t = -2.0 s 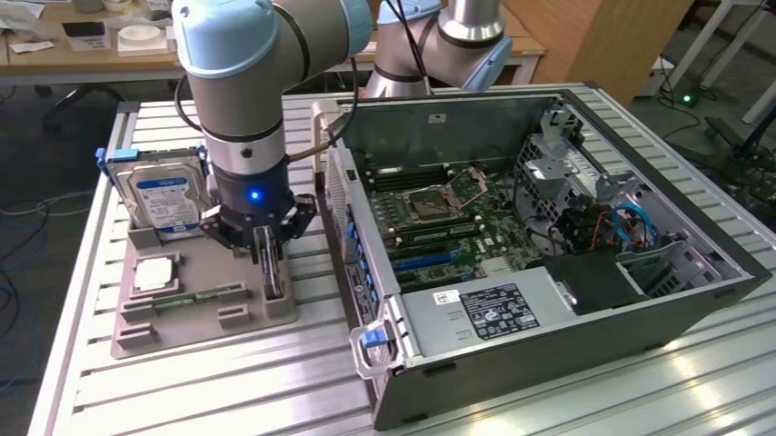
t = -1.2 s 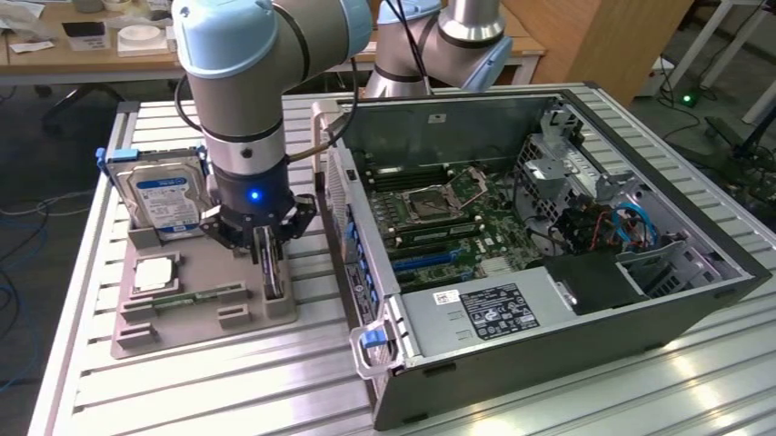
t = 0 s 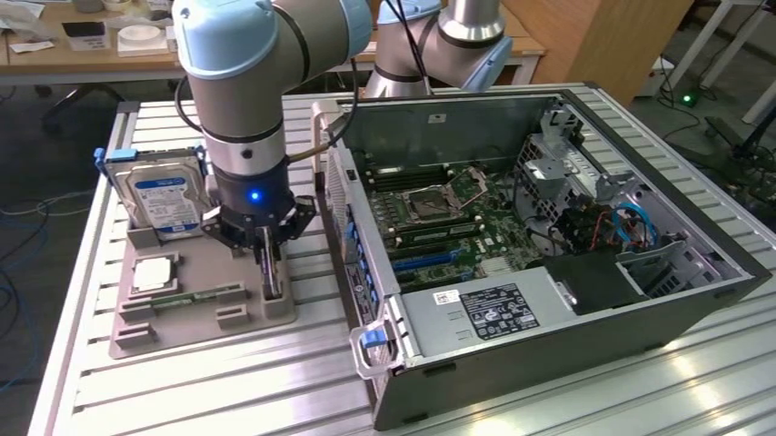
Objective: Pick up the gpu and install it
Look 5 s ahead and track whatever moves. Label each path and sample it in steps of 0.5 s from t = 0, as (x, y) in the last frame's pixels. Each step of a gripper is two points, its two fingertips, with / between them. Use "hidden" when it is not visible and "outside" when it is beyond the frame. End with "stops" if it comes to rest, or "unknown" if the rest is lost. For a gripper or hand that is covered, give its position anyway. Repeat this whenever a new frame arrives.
graphics card: (267, 248) (267, 248) (267, 248) (267, 248) (267, 248) (267, 247) (266, 243) (265, 240) (265, 236) (264, 233) (263, 226)
gripper: (275, 258)/(259, 260) (275, 258)/(259, 261) (275, 259)/(260, 261) (275, 259)/(261, 261) (275, 259)/(261, 261) (275, 259)/(261, 261) (275, 258)/(260, 260) (274, 254)/(260, 256) (273, 250)/(259, 252) (272, 244)/(258, 246) (271, 237)/(256, 239)

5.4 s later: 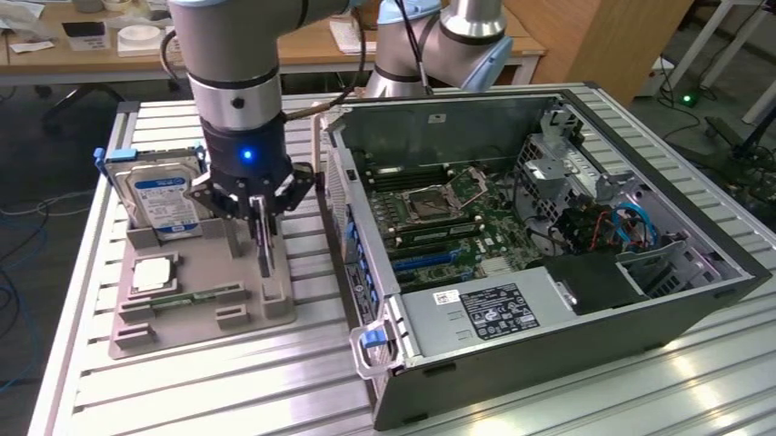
graphics card: (262, 220) (259, 207) (257, 194) (255, 181) (253, 165) (249, 148) (246, 130) (243, 115) (242, 104) (246, 104) (255, 103)
gripper: (270, 232)/(255, 234) (269, 221)/(253, 223) (267, 208)/(251, 210) (265, 194)/(248, 196) (263, 180)/(245, 182) (260, 164)/(242, 166) (258, 148)/(239, 149) (255, 131)/(236, 132) (254, 122)/(234, 123) (256, 122)/(236, 123) (268, 121)/(248, 122)

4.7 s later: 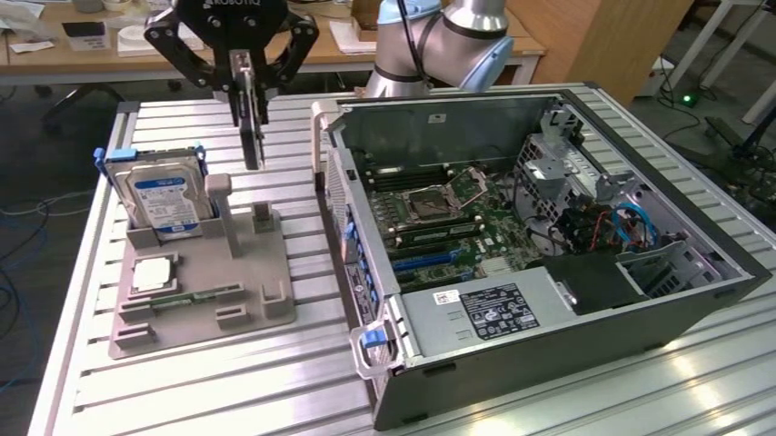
graphics card: (247, 104) (263, 103) (280, 101) (294, 101) (306, 100) (318, 99) (329, 99) (341, 98) (351, 98) (360, 97) (373, 97)
gripper: (260, 122)/(240, 123) (274, 121)/(254, 122) (289, 119)/(270, 121) (302, 119)/(283, 120) (313, 118)/(295, 119) (326, 117)/(308, 118) (337, 116)/(319, 117) (345, 115)/(327, 116) (353, 115)/(335, 116) (363, 114)/(346, 115) (373, 113)/(356, 114)

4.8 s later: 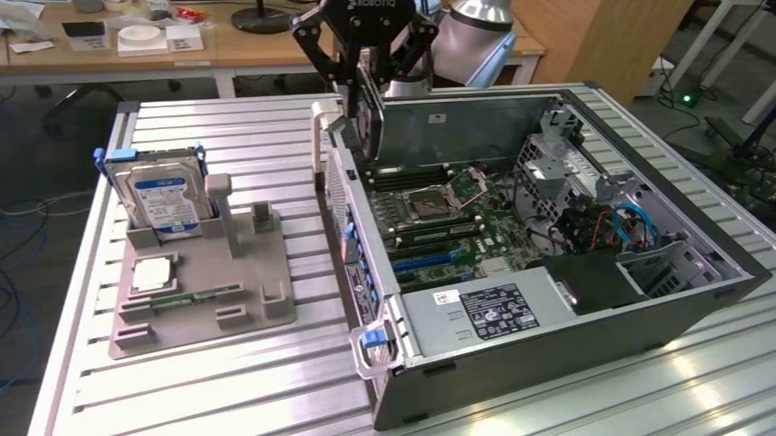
graphics card: (366, 97) (383, 96) (396, 95) (404, 94) (413, 94) (423, 94) (432, 94) (442, 93) (450, 92) (457, 92) (465, 92)
gripper: (368, 114)/(351, 115) (387, 112)/(370, 113) (395, 112)/(378, 113) (402, 111)/(386, 112) (411, 110)/(395, 112) (421, 110)/(405, 111) (431, 109)/(416, 110) (439, 109)/(423, 110) (447, 108)/(432, 109) (454, 107)/(439, 108) (462, 107)/(447, 108)

